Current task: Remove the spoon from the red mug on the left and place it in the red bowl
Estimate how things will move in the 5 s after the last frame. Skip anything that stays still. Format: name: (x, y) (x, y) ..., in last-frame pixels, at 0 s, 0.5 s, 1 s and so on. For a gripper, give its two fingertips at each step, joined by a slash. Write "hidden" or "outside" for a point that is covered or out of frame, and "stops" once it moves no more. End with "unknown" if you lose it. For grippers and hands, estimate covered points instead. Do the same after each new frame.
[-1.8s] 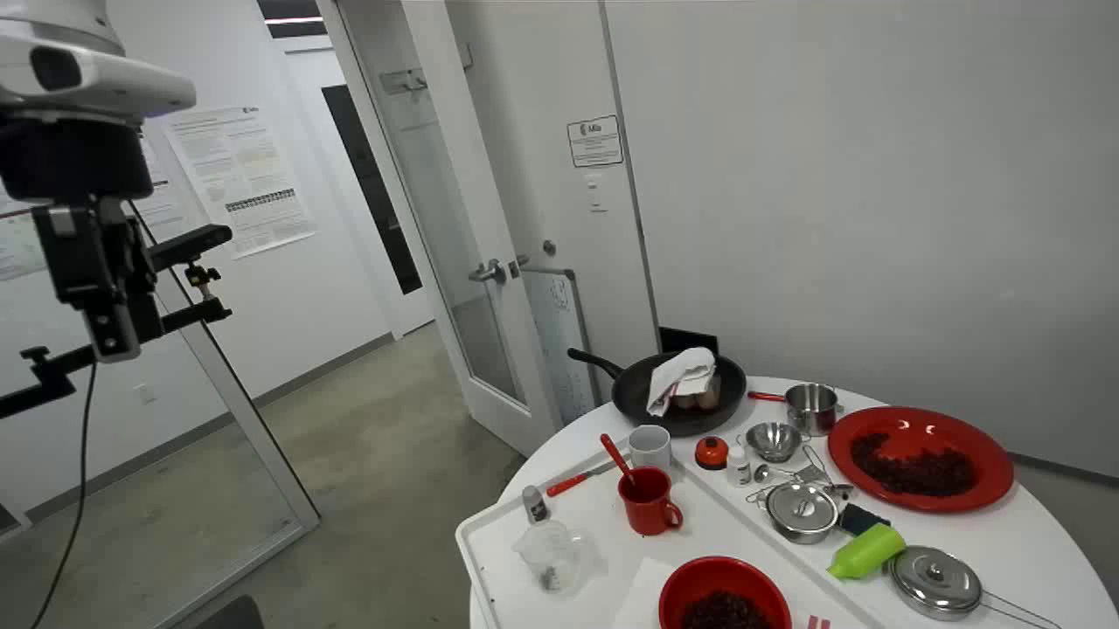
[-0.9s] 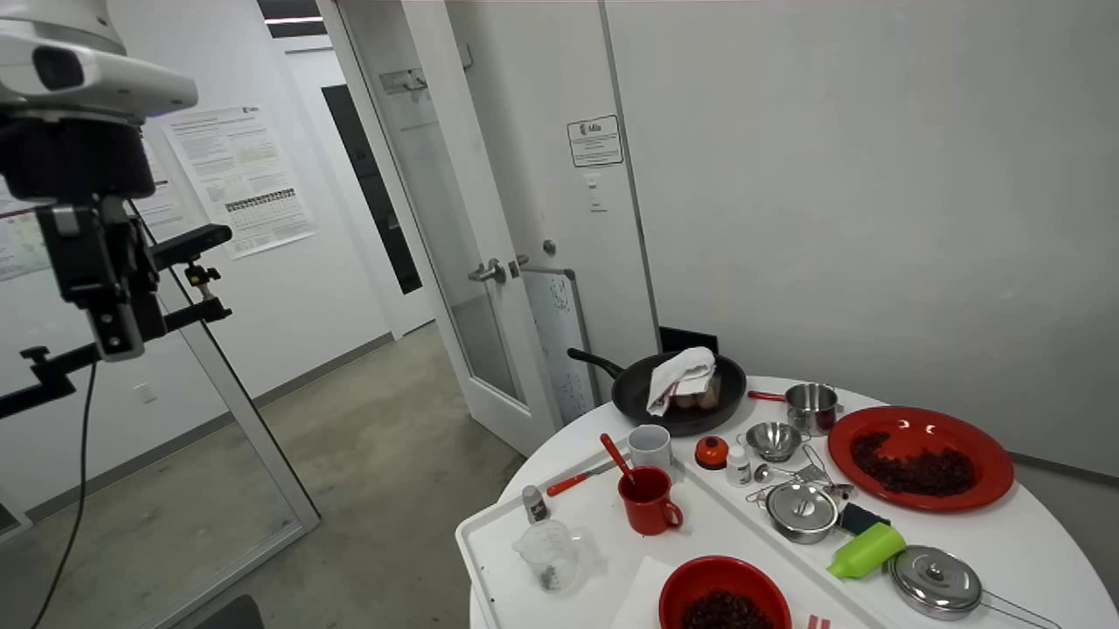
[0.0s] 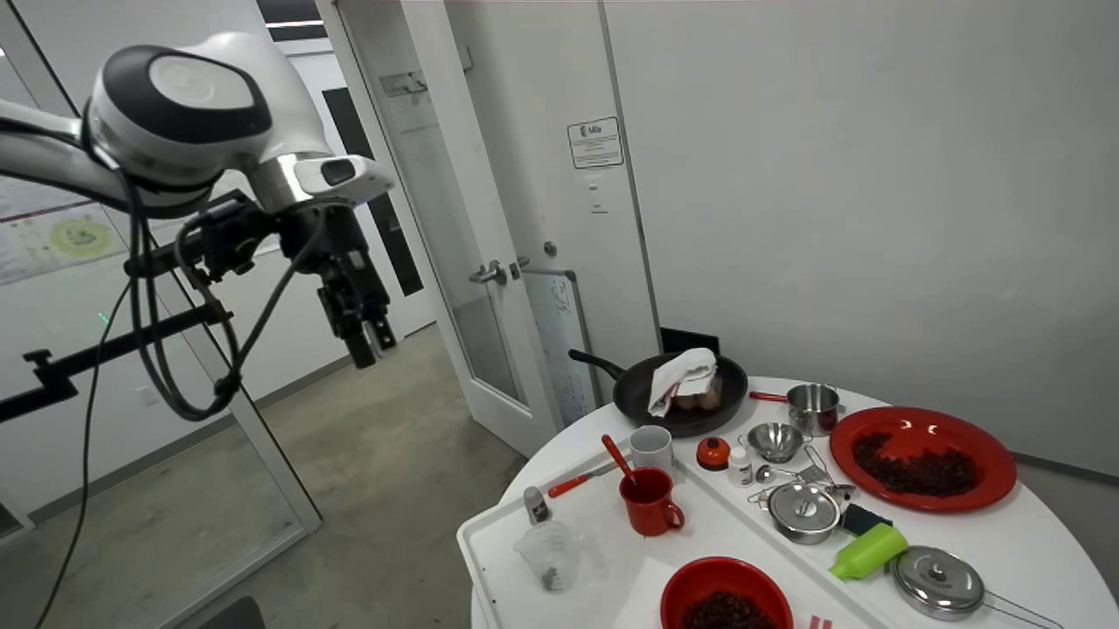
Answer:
gripper: (391, 352)/(371, 364) (455, 337)/(438, 362) (460, 344)/(444, 366) (505, 373)/(490, 381) (566, 398)/(547, 405) (595, 413)/(573, 422) (600, 428)/(576, 436) (604, 409)/(582, 420) (604, 414)/(583, 425) (603, 432)/(586, 441) (616, 448)/(602, 457)

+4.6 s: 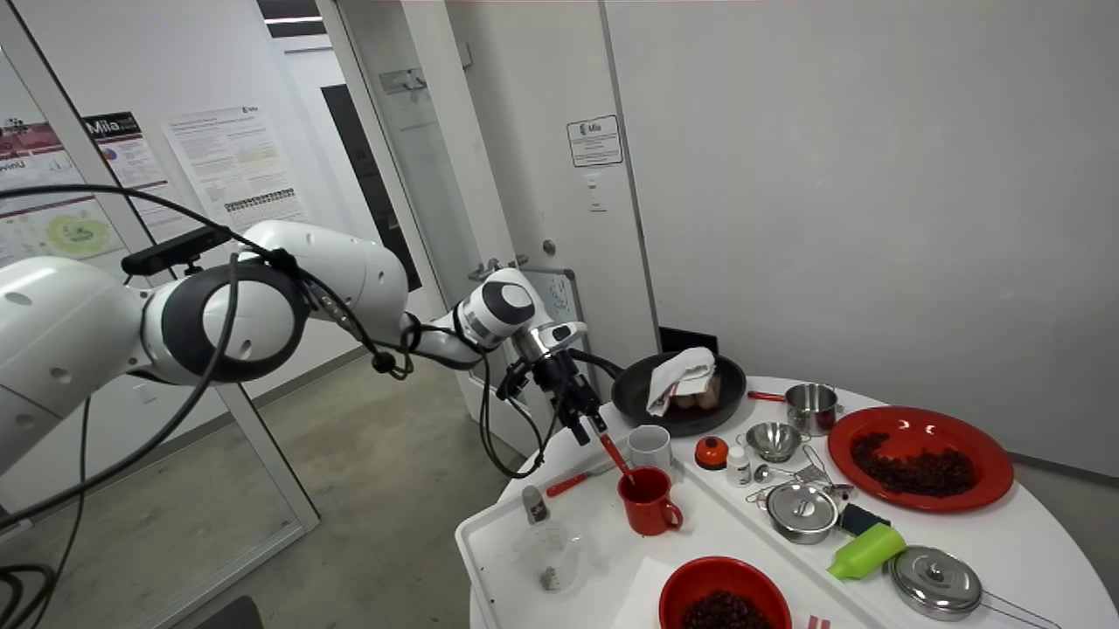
red-handled spoon: (629, 477) (629, 477) (629, 477) (629, 477) (632, 477) (639, 477) (645, 465) (650, 452) (656, 443) (664, 442) (653, 480)
red mug: (649, 501) (649, 501) (649, 501) (649, 501) (649, 501) (657, 504) (662, 497) (668, 491) (677, 489) stops
gripper: (605, 434)/(589, 443) (617, 451)/(602, 461) (616, 446)/(596, 456) (619, 438)/(597, 448) (618, 444)/(607, 449) (617, 444)/(613, 446) (618, 438)/(614, 439) (620, 402)/(616, 403) (621, 387)/(617, 388) (629, 396)/(626, 397) (617, 421)/(616, 421)

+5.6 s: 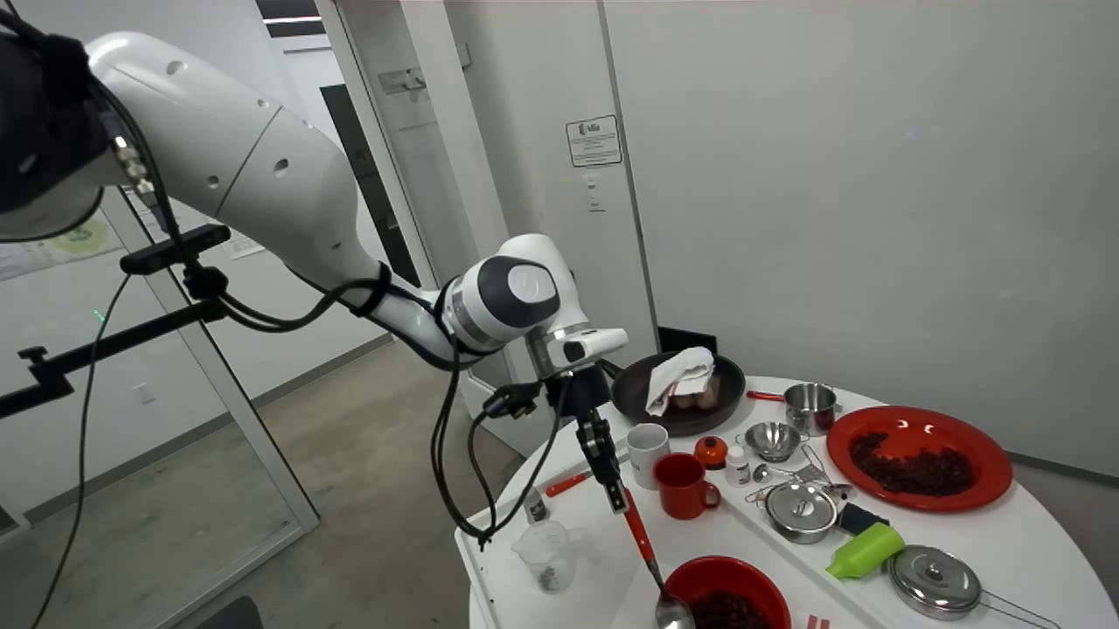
red-handled spoon: (652, 563) (677, 569) (660, 519) (668, 495) (673, 510) (678, 524) (681, 536) (674, 536) (668, 536) (667, 541) (669, 547)
gripper: (625, 511)/(626, 507) (641, 519)/(640, 515) (615, 467)/(612, 466) (631, 457)/(626, 456) (660, 470)/(654, 468) (654, 477)/(648, 474) (648, 494)/(643, 491) (644, 492)/(638, 489) (638, 492)/(633, 488) stops

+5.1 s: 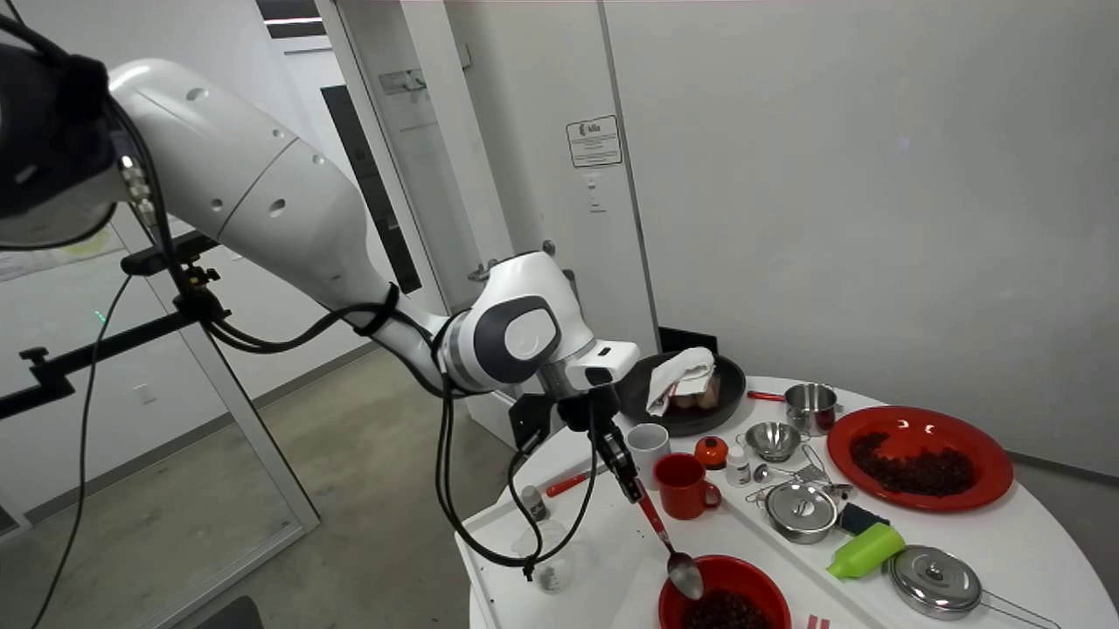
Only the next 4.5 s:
red-handled spoon: (670, 549) (672, 556) (674, 564) (678, 569) (689, 567) (699, 565) (712, 575) (722, 587) (716, 593) (705, 596)
gripper: (639, 500)/(635, 495) (633, 510)/(632, 505) (634, 515)/(633, 510) (640, 515)/(638, 511) (638, 514)/(635, 510) (655, 504)/(651, 500) (682, 525)/(678, 521) (693, 535)/(687, 530) (696, 537)/(672, 518) (696, 534)/(665, 510)

